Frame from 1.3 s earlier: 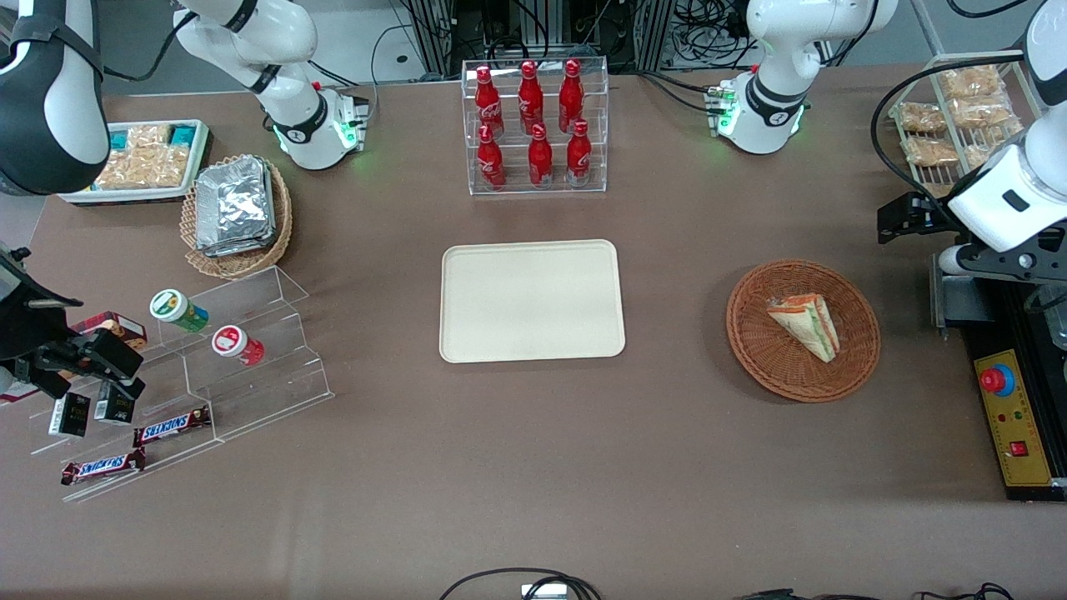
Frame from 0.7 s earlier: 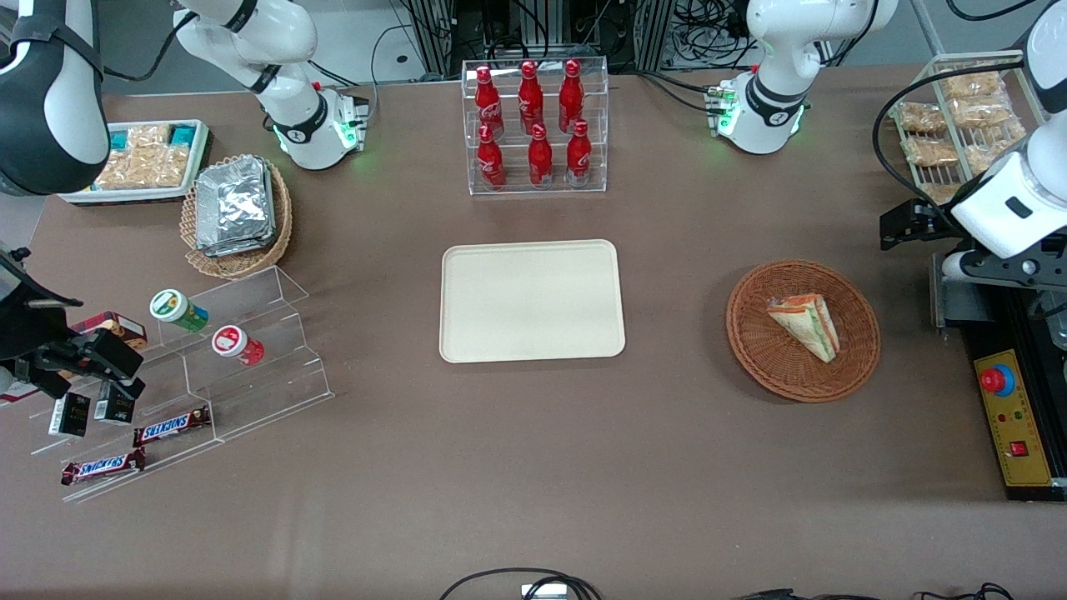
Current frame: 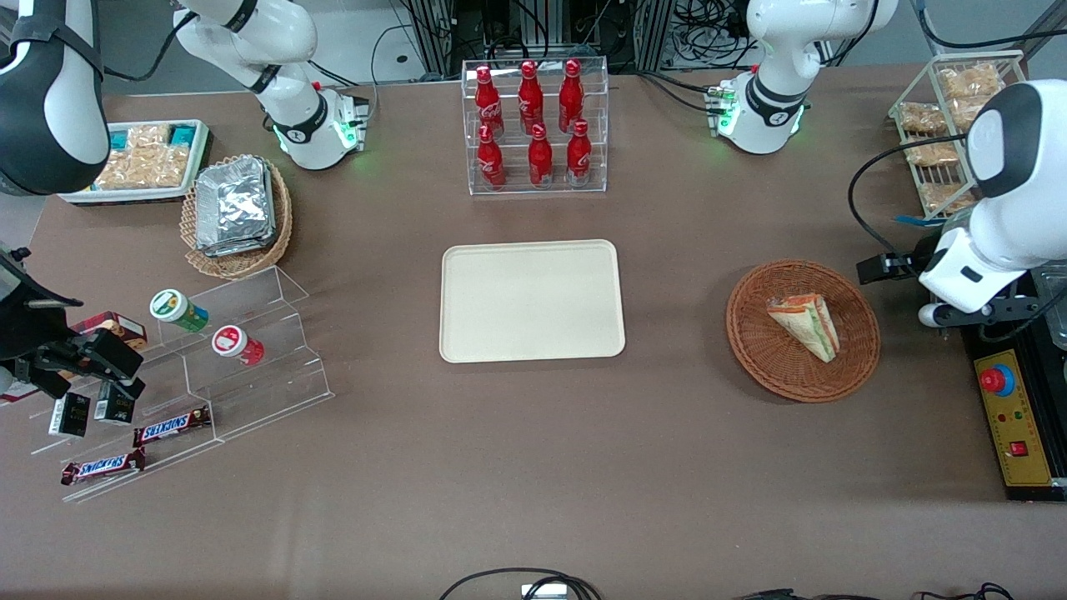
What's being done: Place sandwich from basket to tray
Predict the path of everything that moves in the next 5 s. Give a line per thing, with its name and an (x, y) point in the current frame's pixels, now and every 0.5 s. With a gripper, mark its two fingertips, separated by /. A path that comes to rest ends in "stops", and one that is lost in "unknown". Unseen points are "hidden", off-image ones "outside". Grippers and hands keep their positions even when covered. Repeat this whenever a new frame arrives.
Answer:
wrapped triangular sandwich: (807, 325) (807, 325) (807, 325) (807, 325) (807, 325) (807, 325) (807, 325) (802, 324) (793, 323) (769, 318) (707, 307)
gripper: (864, 278)/(922, 272) (837, 296)/(887, 281) (820, 305)/(863, 284) (811, 313)/(850, 289) (799, 312)/(835, 289) (791, 318)/(825, 296) (793, 321)/(814, 306) (803, 322)/(810, 317) (809, 311)/(816, 307) (758, 303)/(767, 301) (694, 283)/(703, 282)

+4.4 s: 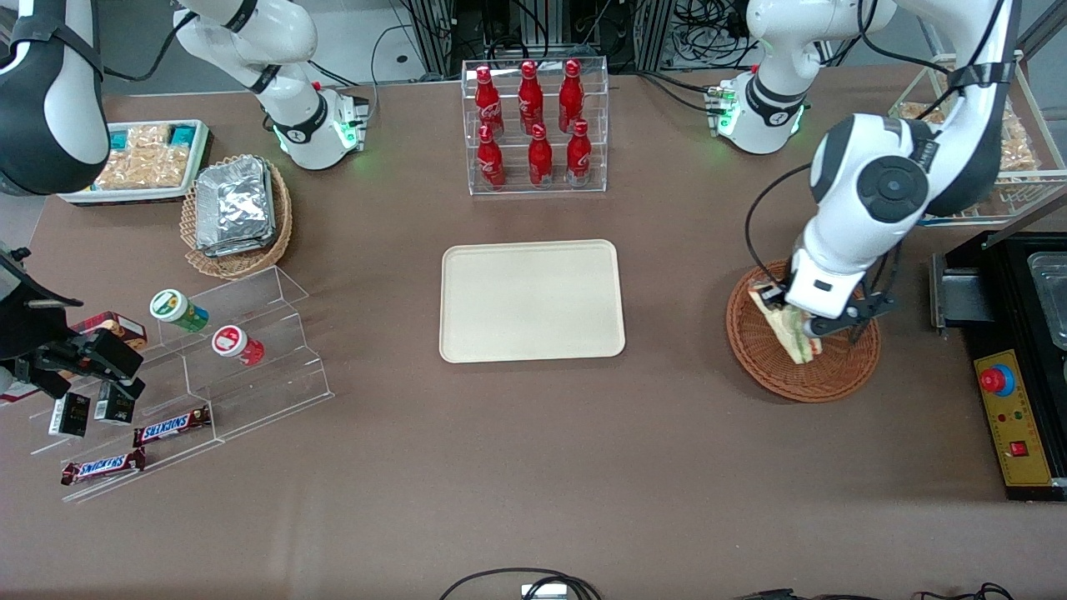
wrapped triangular sandwich: (787, 322) (725, 310) (666, 301) (618, 297) (578, 292) stops
gripper: (780, 306)/(788, 303) (708, 289)/(716, 288) (656, 273)/(665, 273) (593, 277)/(601, 277) (572, 273)/(580, 274) (572, 271)/(580, 272) (565, 270)/(589, 272) (559, 275)/(597, 278) (601, 330)/(648, 320) (695, 370)/(744, 348) (767, 363)/(819, 337)

